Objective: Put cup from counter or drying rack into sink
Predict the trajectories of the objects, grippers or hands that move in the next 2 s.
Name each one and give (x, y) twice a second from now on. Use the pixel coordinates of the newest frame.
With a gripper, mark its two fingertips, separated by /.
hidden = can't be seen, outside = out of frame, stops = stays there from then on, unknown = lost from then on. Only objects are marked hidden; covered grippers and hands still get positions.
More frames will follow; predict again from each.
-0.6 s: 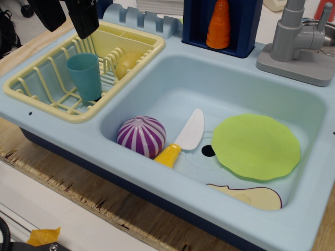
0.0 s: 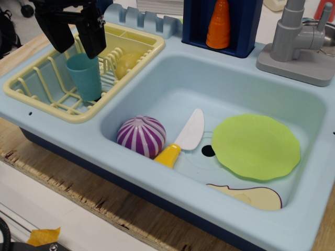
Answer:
teal cup: (85, 76) (79, 79) (78, 79) (97, 40) (144, 22)
black robot gripper: (64, 50)/(96, 55) (65, 67)/(95, 72) (65, 71)/(95, 75) (85, 29)/(117, 36) (130, 8)/(163, 16)

